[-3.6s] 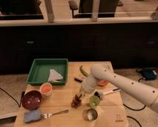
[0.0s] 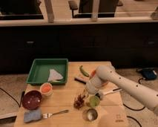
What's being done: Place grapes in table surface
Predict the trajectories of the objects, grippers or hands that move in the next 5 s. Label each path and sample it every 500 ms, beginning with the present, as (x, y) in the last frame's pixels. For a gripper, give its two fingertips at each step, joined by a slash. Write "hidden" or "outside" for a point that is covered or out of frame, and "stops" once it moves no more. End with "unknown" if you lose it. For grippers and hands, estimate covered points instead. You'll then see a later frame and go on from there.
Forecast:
robot's right gripper: (85, 102)/(80, 96) (88, 106)/(77, 92) (88, 106)/(75, 91) (87, 105)/(74, 91) stops

